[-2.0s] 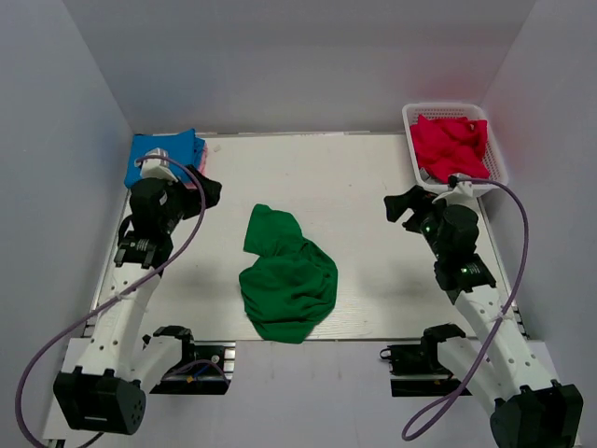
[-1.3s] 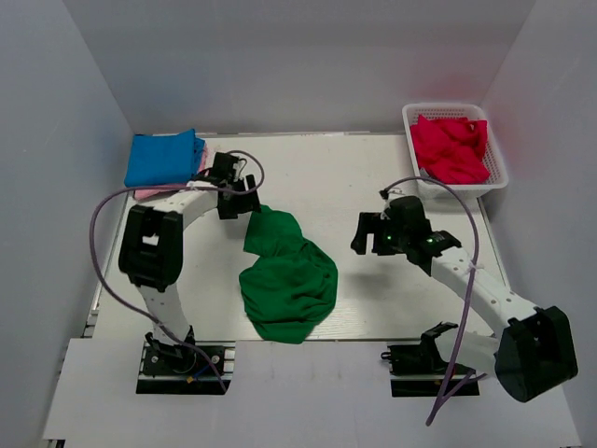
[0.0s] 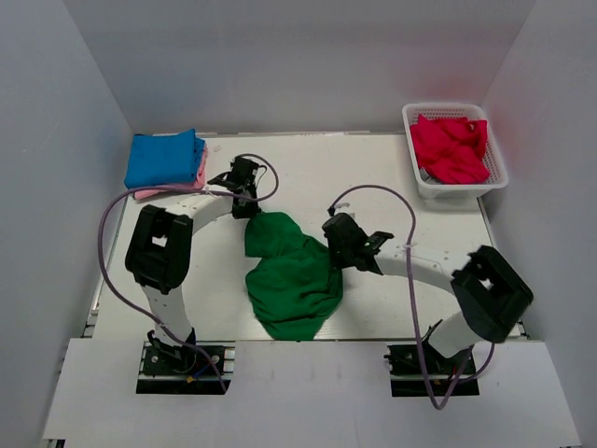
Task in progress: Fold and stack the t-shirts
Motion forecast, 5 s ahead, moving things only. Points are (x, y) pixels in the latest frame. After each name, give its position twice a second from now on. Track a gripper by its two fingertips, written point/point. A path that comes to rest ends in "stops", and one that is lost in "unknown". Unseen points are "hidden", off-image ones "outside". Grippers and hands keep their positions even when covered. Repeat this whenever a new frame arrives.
green t-shirt: (292, 277) (308, 189) (301, 190) (297, 223) (296, 251) (297, 243) (299, 234) (301, 219) (300, 211) stops
robot's left gripper: (252, 215)/(252, 215) (234, 131)/(234, 131) (178, 90)/(178, 90) (166, 98)/(166, 98) (220, 176)/(249, 170) (232, 203)/(260, 195) (260, 246)/(285, 239) (255, 204)/(279, 195) (230, 208)/(257, 197) (225, 258)/(247, 248) (255, 241)/(255, 241)
robot's right gripper: (334, 259)/(334, 259) (358, 192)/(358, 192) (397, 146)/(397, 146) (405, 147)/(405, 147) (319, 207)/(346, 199) (341, 222)/(370, 222) (336, 265)/(362, 266) (339, 239)/(364, 245) (348, 233)/(374, 237) (345, 263)/(370, 266) (330, 256)/(351, 258)

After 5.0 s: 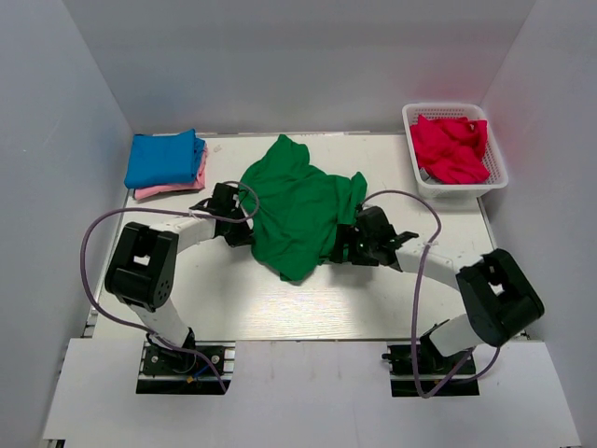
green t-shirt: (300, 211) (300, 211) (299, 214) (302, 220) (321, 199) (328, 239) (308, 269) (308, 269) (308, 269) (309, 265) (309, 263)
robot's left gripper: (253, 242)/(253, 242) (250, 245)/(250, 245) (227, 223)/(227, 223) (209, 185)/(209, 185) (165, 130)/(165, 130) (186, 140)/(186, 140) (209, 206)/(233, 193) (227, 244)/(253, 231) (252, 267)/(268, 261) (262, 255)/(262, 255) (264, 231)/(264, 231)
robot's right gripper: (331, 258)/(354, 260) (344, 253)/(344, 253) (396, 240)/(396, 240) (438, 219)/(438, 219) (524, 183)/(524, 183) (497, 166)/(497, 166) (388, 210)/(416, 215) (369, 227)/(396, 233) (353, 255)/(377, 262) (350, 256)/(373, 262) (349, 253)/(372, 259)

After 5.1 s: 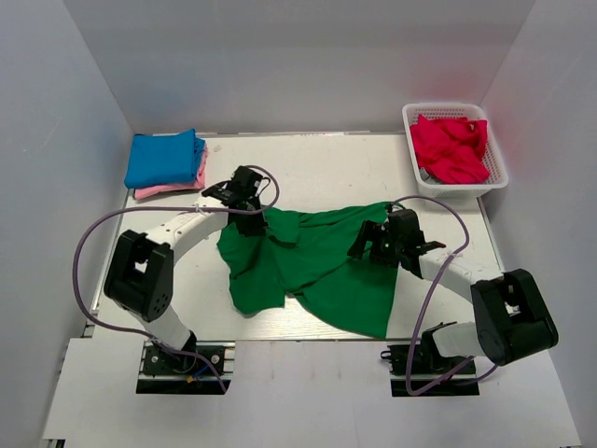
green t-shirt: (309, 262) (309, 262) (307, 259) (298, 241) (300, 237) (302, 234) (306, 229) (317, 218) stops
robot's left gripper: (263, 234)/(264, 233) (259, 239)/(265, 237) (260, 236)/(260, 236) (271, 160)/(271, 160) (229, 140)/(254, 130) (230, 216)/(257, 206) (231, 240)/(257, 229) (228, 223)/(253, 212) (223, 256)/(249, 243) (246, 271)/(254, 267) (248, 276)/(266, 268)
robot's right gripper: (349, 253)/(372, 259) (349, 251)/(372, 258) (349, 251)/(372, 257) (349, 249)/(372, 255) (359, 249)/(384, 254) (361, 254)/(387, 261) (366, 233)/(390, 243) (382, 219)/(406, 229) (383, 234)/(408, 243) (383, 270)/(407, 283) (384, 270)/(404, 283)

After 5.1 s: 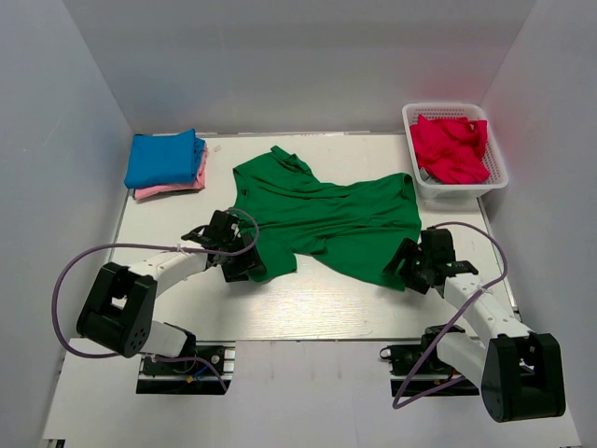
green t-shirt: (322, 218) (322, 218) (323, 204) (318, 194) (292, 212) (285, 217) (290, 235) (292, 233) (297, 226) (312, 208) (308, 207)
robot's left gripper: (247, 278)/(265, 270) (263, 277)/(263, 277) (258, 215)/(258, 215) (210, 133)/(210, 133) (147, 127)/(147, 127) (211, 98)/(211, 98) (227, 187)/(254, 182) (223, 249)/(250, 239) (234, 219)/(260, 211) (267, 165)/(291, 162) (266, 180)/(295, 182)
robot's right gripper: (384, 271)/(403, 283) (391, 277)/(393, 278) (400, 228)/(400, 228) (451, 159)/(451, 159) (496, 177)/(496, 177) (433, 171)/(433, 171) (385, 185)/(411, 195) (372, 223)/(396, 232) (356, 235)/(379, 243) (326, 273)/(348, 274) (348, 244)/(374, 250)

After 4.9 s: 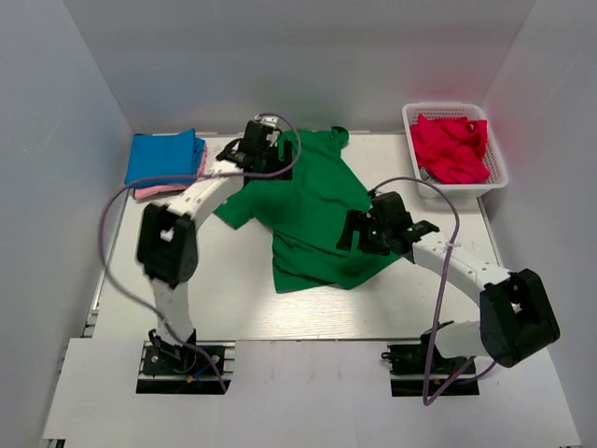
robot's left gripper: (263, 174)/(291, 175) (287, 275)/(311, 282) (298, 284)/(314, 289) (309, 279)/(309, 279) (303, 274)/(303, 274) (296, 274)/(296, 274) (288, 273)/(288, 273) (277, 271)/(277, 271) (267, 273)/(267, 273) (263, 272)/(263, 272) (263, 271)/(263, 271)
robot's right gripper: (338, 246)/(363, 250) (380, 237)/(407, 247) (391, 240)/(418, 252) (393, 242)/(419, 254) (394, 242)/(420, 255) (397, 245)/(421, 258) (395, 240)/(408, 247) (393, 248)/(405, 254) (379, 258)/(392, 265) (387, 259)/(398, 265) (383, 259)/(392, 264)

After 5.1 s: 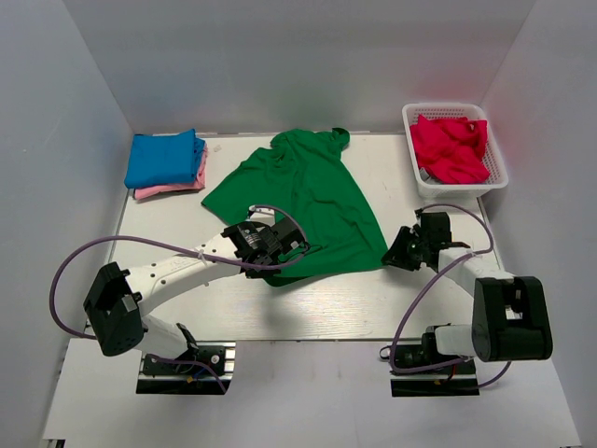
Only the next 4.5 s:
green t-shirt: (300, 207) (301, 203) (337, 183) (362, 190) (362, 226) (344, 302) (339, 307) stops
robot's left gripper: (263, 271)/(263, 271) (264, 257)/(264, 257) (256, 160)/(256, 160) (178, 109)/(178, 109) (172, 124)/(172, 124) (263, 218)/(263, 218) (248, 238)/(248, 238) (249, 229)/(249, 229) stops
robot's right gripper: (383, 259)/(389, 262) (391, 247)/(391, 247) (452, 142)/(452, 142) (565, 85)/(565, 85) (575, 119)/(575, 119) (400, 212)/(400, 212) (374, 216)/(374, 216) (368, 210)/(384, 212) (361, 221)/(377, 221) (384, 219)/(384, 219)

